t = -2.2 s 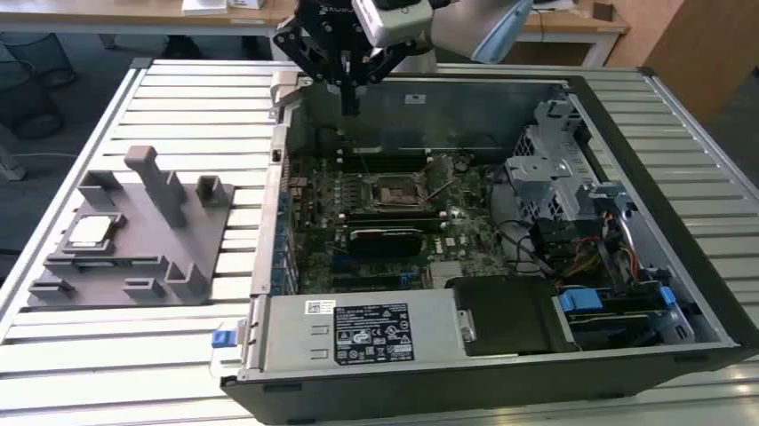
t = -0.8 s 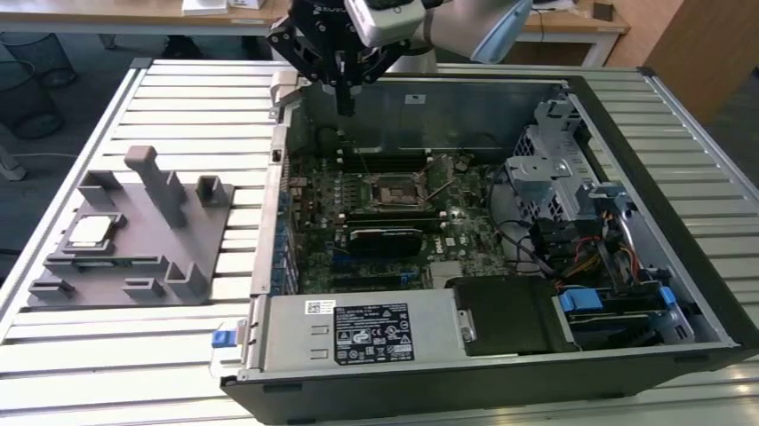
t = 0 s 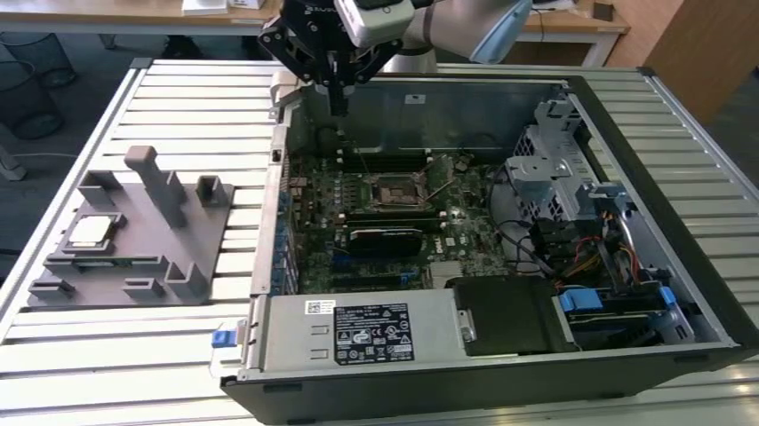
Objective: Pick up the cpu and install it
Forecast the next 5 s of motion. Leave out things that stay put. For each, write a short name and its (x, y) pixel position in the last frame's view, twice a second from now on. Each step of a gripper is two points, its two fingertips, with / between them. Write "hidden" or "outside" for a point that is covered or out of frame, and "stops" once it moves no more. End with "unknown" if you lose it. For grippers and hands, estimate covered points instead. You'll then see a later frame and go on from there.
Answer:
gripper: (339, 120)/(338, 120) (336, 121)/(335, 121) (333, 121)/(333, 121) (331, 121)/(330, 121) (329, 121)/(328, 121) (326, 121)/(326, 121) (323, 122)/(323, 122) (320, 122)/(319, 122) (316, 122)/(316, 122) (312, 122)/(312, 122) (308, 122)/(307, 122)

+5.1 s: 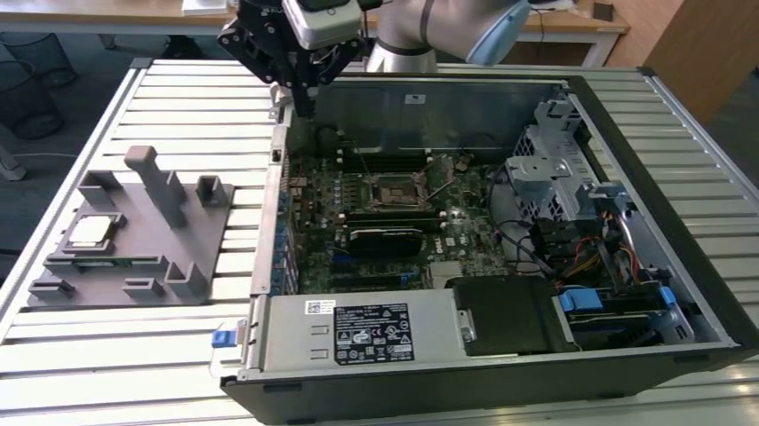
gripper: (307, 122)/(306, 122) (302, 122)/(302, 122) (299, 123)/(298, 123) (295, 123)/(295, 123) (292, 123)/(291, 123) (288, 124)/(288, 124) (286, 124)/(285, 124) (283, 124)/(282, 124) (279, 124)/(279, 124) (276, 125)/(276, 125) (273, 125)/(272, 125)

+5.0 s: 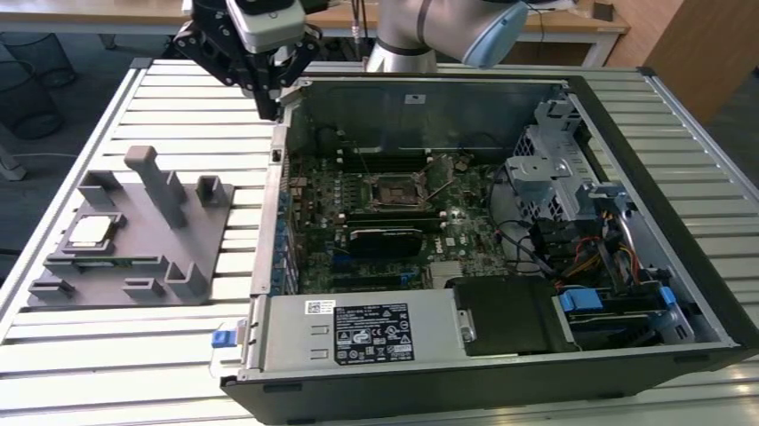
gripper: (273, 125)/(272, 125) (269, 125)/(269, 125) (266, 125)/(265, 125) (262, 126)/(261, 126) (258, 126)/(258, 126) (255, 126)/(254, 126) (251, 126)/(250, 126) (247, 127)/(247, 127) (243, 127)/(243, 127) (239, 127)/(239, 127) (235, 128)/(235, 128)

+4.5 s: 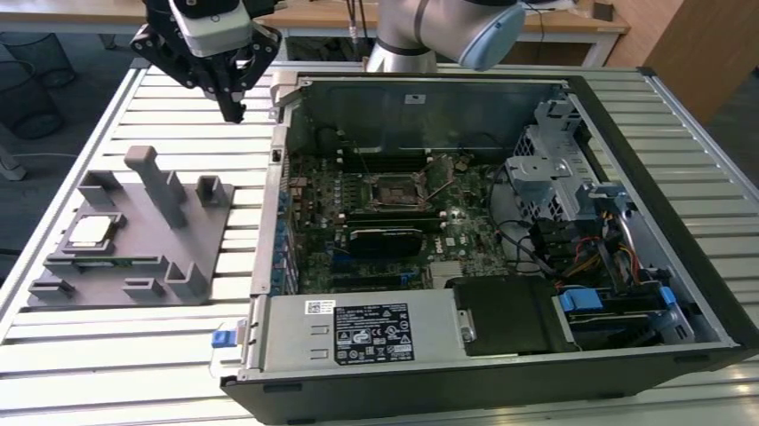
gripper: (239, 127)/(239, 127) (235, 128)/(235, 128) (231, 128)/(230, 128) (227, 128)/(226, 128) (222, 129)/(221, 129) (217, 129)/(217, 129) (208, 130)/(208, 130) (204, 130)/(203, 130) (199, 130)/(198, 130) (195, 131)/(194, 130) (191, 131)/(191, 131)

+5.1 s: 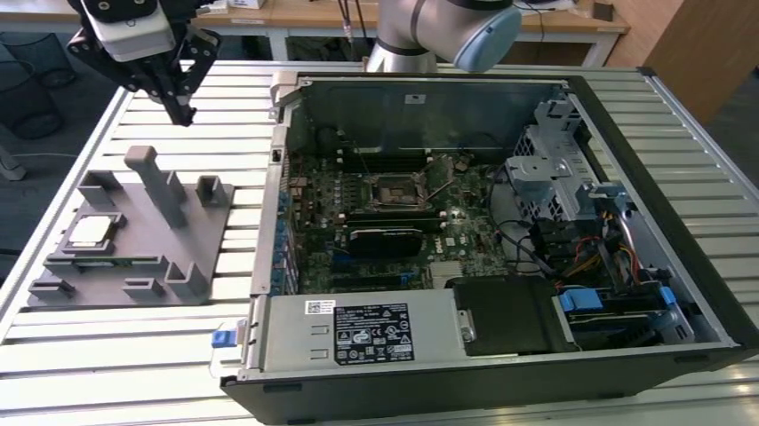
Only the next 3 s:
gripper: (190, 131)/(190, 131) (187, 131)/(186, 131) (183, 131)/(183, 131) (180, 131)/(180, 131) (177, 132)/(176, 132) (173, 132)/(172, 132) (169, 132)/(168, 132)

